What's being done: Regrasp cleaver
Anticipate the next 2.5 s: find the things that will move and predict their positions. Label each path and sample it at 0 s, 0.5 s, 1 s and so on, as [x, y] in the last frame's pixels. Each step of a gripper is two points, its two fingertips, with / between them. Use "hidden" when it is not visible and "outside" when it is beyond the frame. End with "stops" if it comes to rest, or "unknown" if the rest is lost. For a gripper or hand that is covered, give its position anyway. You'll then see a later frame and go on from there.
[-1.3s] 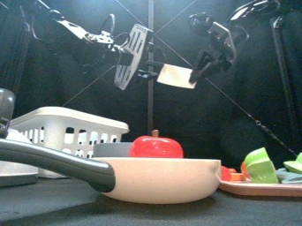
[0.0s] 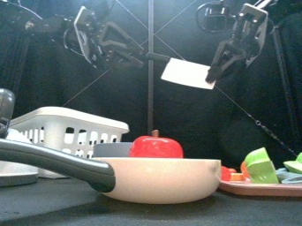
toy cleaver with black handle: [184, 72] [179, 76] [174, 80] [170, 83] stops
left gripper: [143, 50]/[143, 65] [140, 54]/[140, 67] [137, 58]/[137, 69] [135, 61]/[136, 70] stops
right gripper: [209, 82]/[211, 80] [204, 86]/[207, 84] [199, 91]/[202, 89] [197, 94]/[199, 92] [196, 97]/[199, 94] [196, 98]/[199, 95]

